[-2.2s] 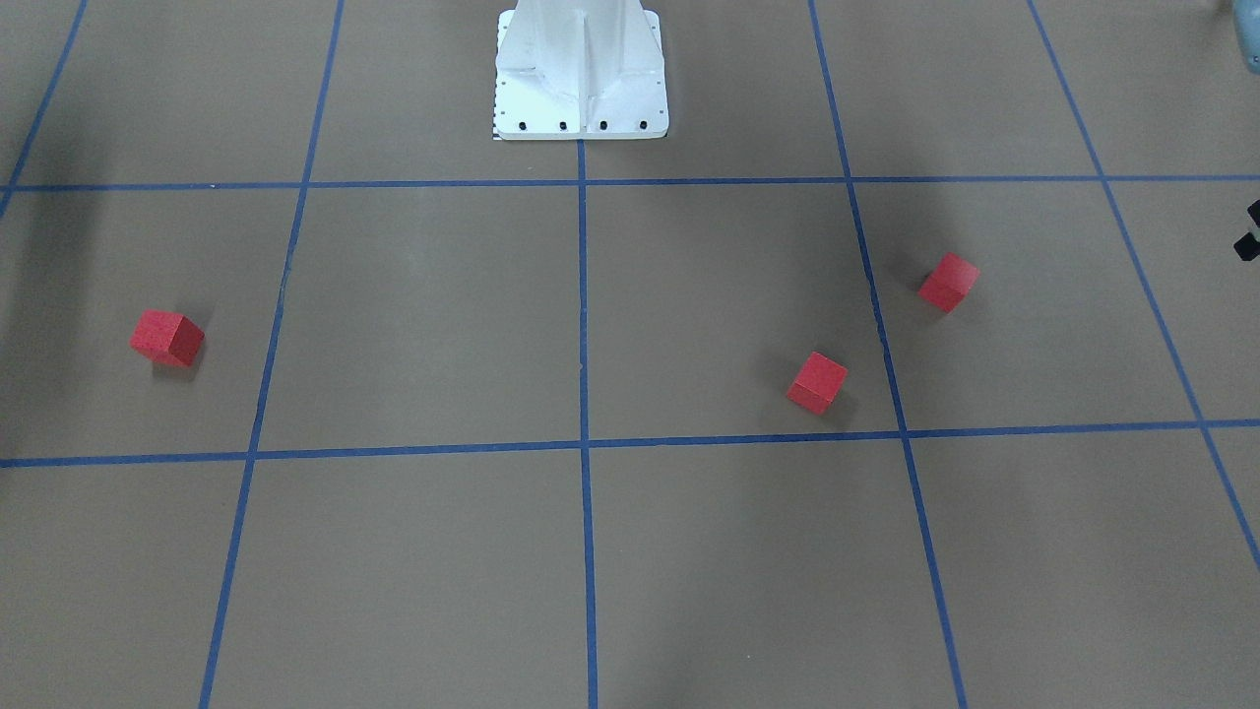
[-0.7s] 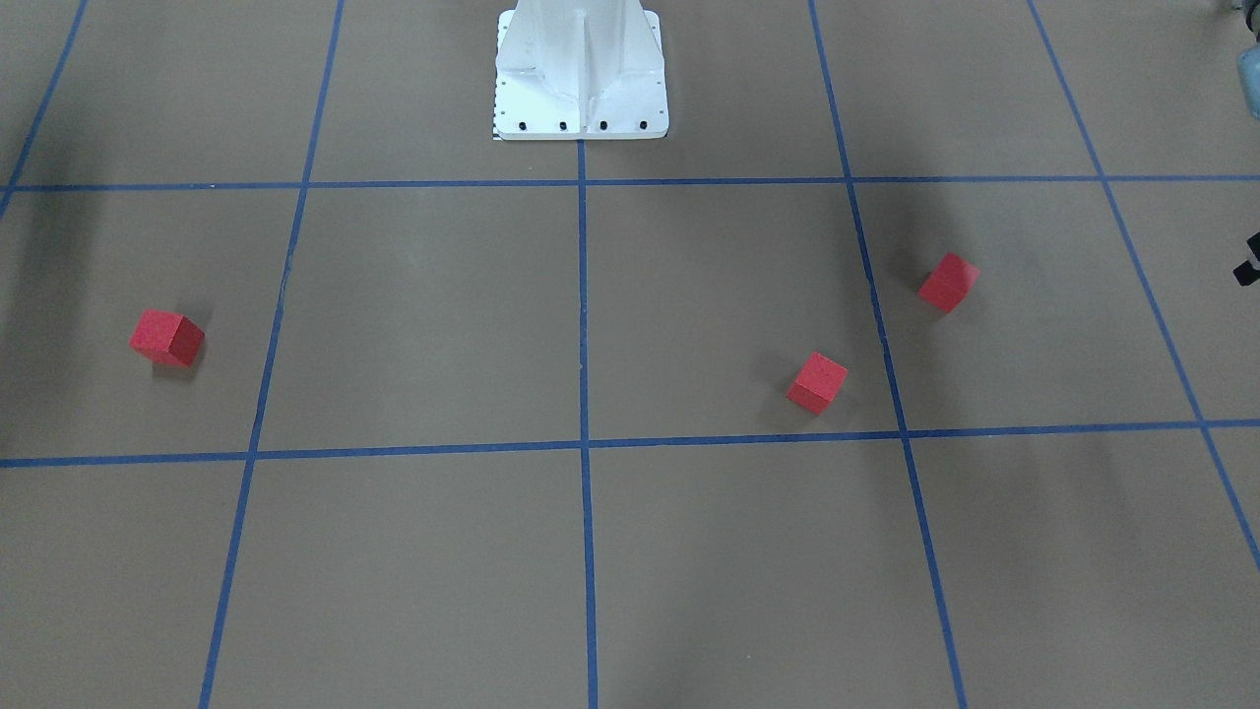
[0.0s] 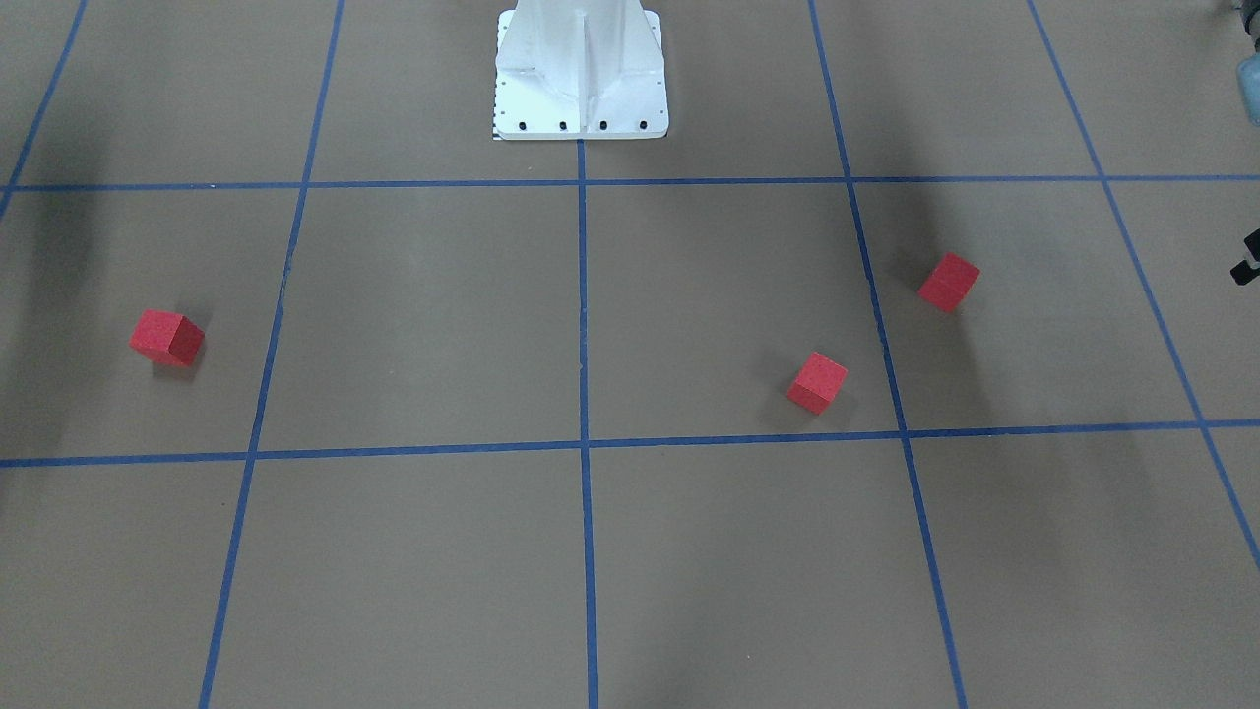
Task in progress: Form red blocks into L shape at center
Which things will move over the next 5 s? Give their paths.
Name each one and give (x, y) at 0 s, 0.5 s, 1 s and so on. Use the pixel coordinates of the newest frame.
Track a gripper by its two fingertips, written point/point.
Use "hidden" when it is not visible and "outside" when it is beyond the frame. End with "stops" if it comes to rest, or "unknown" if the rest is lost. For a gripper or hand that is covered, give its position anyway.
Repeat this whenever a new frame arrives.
red block: (167, 339) (167, 339) (167, 339) (167, 339) (167, 339) (167, 339) (166, 339) (264, 327) (401, 312) (538, 296) (579, 292)
robot's right gripper: outside (89, 321)/(22, 320) (171, 325)/(109, 319) (196, 330)/(136, 323) (192, 329)/(134, 322) (192, 330)/(136, 323) (187, 333)/(149, 328) (230, 336)/(193, 334) (424, 321)/(386, 321) (583, 284)/(544, 285) (604, 285)/(566, 286)

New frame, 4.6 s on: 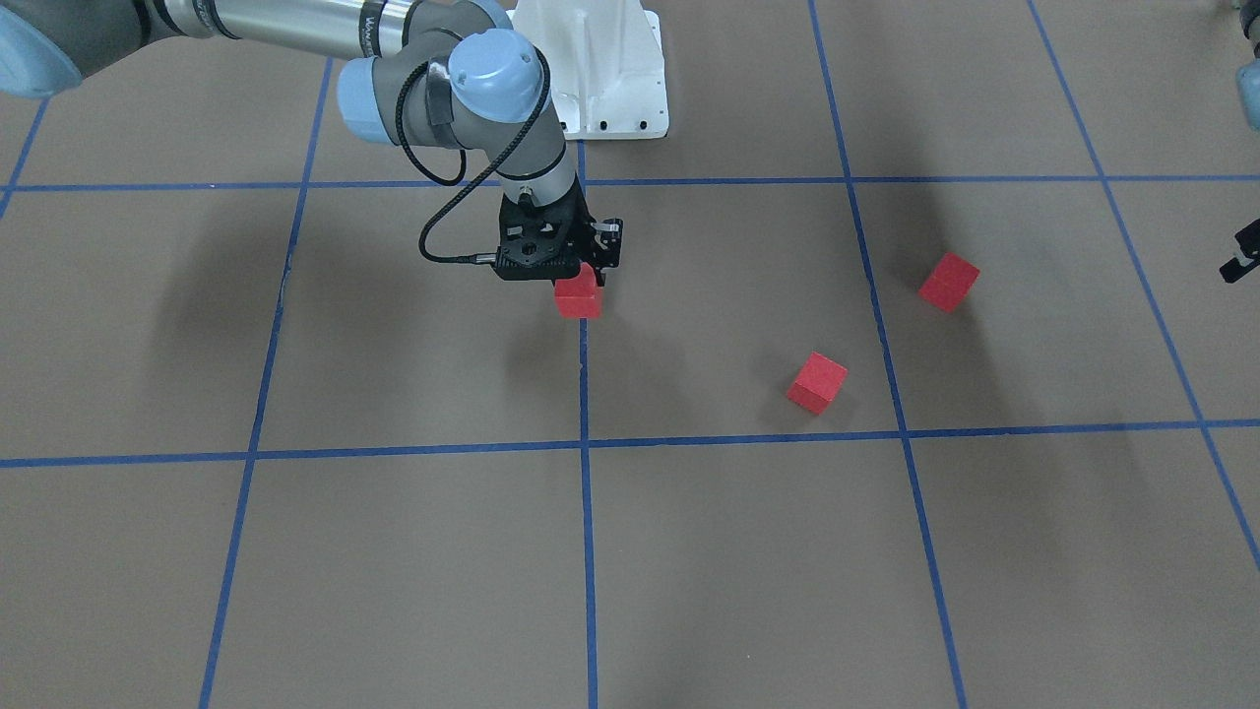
robot's left gripper: outside/(1226, 278) outside/(1224, 276) outside/(1224, 276) outside/(1224, 276) outside/(1224, 277) (1227, 311)/(1174, 311) (1003, 327)/(955, 344) (875, 324)/(833, 359) (839, 343)/(798, 384) (835, 351)/(795, 393) (835, 360)/(798, 400)
robot's right gripper: (598, 284)/(559, 285) (603, 285)/(565, 286) (600, 286)/(563, 287) (599, 287)/(561, 287) (613, 283)/(552, 285) (601, 270)/(533, 274) (500, 268)/(428, 269) (446, 284)/(374, 281) stops

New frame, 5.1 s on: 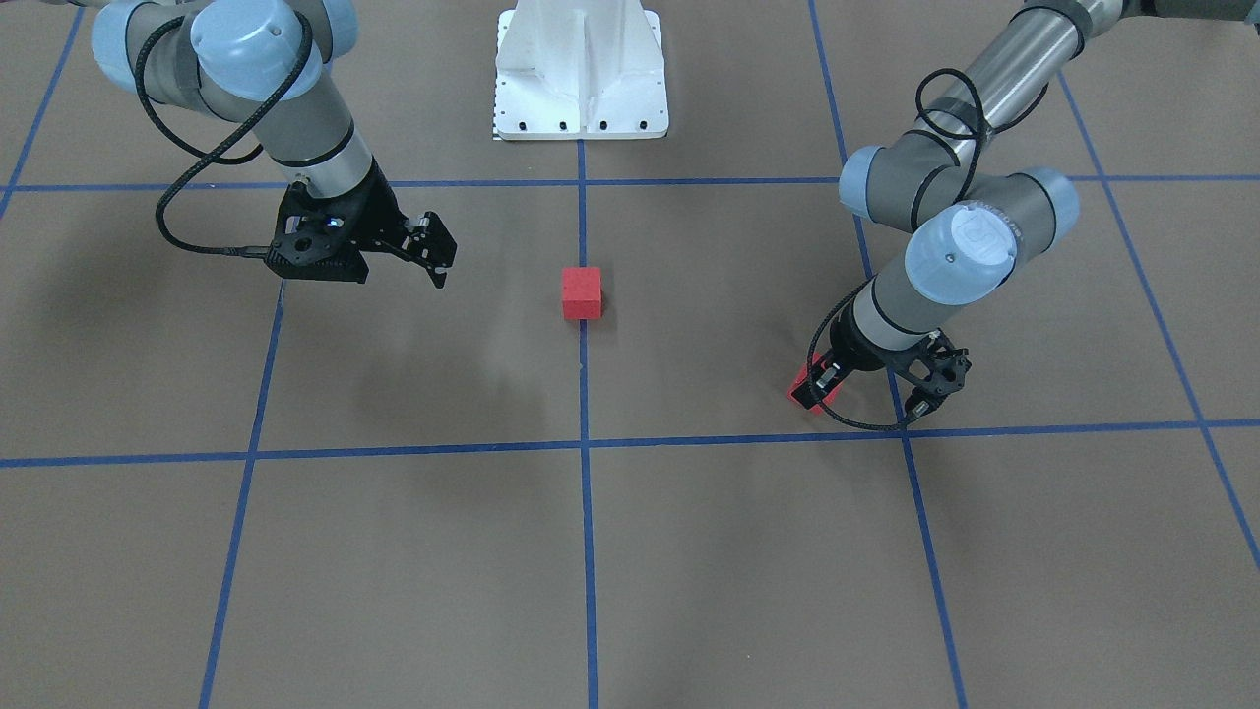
red block: (817, 382) (788, 383) (770, 384) hidden hidden hidden hidden hidden hidden hidden hidden
robot's left gripper: (835, 361)/(798, 400) (824, 374)/(800, 399) (760, 374)/(726, 390) (664, 350)/(622, 349) (611, 358)/(569, 355) (602, 349)/(562, 346) (603, 345)/(563, 343) stops
robot's right gripper: (439, 284)/(368, 280) (439, 284)/(368, 280) (408, 285)/(334, 281) (359, 293)/(283, 291) stops

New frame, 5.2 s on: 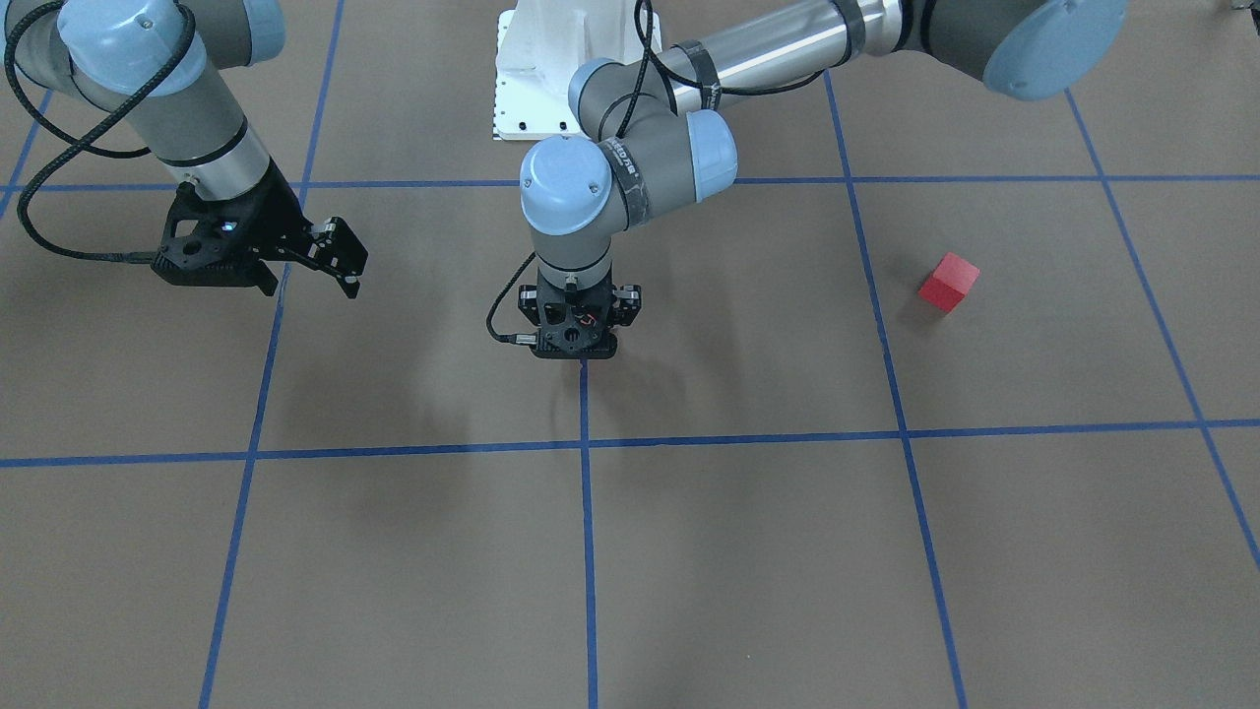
robot's left gripper: (603, 335)/(564, 334) (607, 333)/(567, 333) (604, 329)/(565, 329) (602, 327)/(563, 327) (601, 327)/(562, 326) (600, 326)/(561, 326) (612, 321)/(545, 321) (644, 301)/(572, 301) (831, 270)/(763, 275) (977, 244)/(919, 268) (988, 258)/(952, 295)

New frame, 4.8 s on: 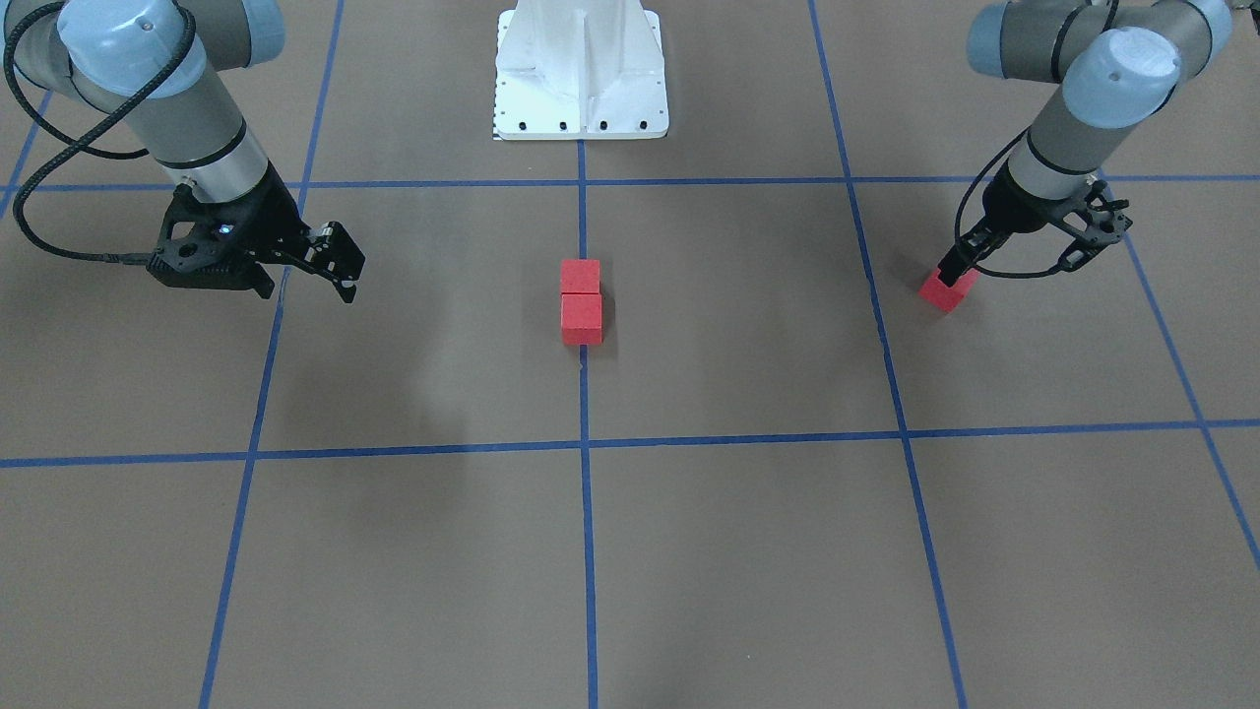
red block: (949, 282) (949, 282) (949, 282) (949, 282) (943, 278) (905, 280) (822, 296) (738, 313) (674, 315) (644, 312) (631, 315)
robot's left gripper: (990, 248)/(945, 282) (987, 262)/(955, 302) (988, 264)/(957, 305) (978, 263)/(946, 303) (965, 271)/(942, 299) (937, 265)/(917, 288) (873, 272)/(859, 302) (752, 293)/(743, 329) (669, 304)/(666, 341) (647, 298)/(645, 333) (631, 301)/(631, 336)
robot's right gripper: (349, 298)/(273, 295) (349, 299)/(273, 295) (349, 299)/(273, 295) (349, 299)/(274, 295) (349, 298)/(273, 295) (347, 299)/(272, 295) (330, 303)/(254, 298) (262, 311)/(182, 307) (220, 318)/(137, 315) (207, 320)/(124, 317) (205, 321)/(123, 318)

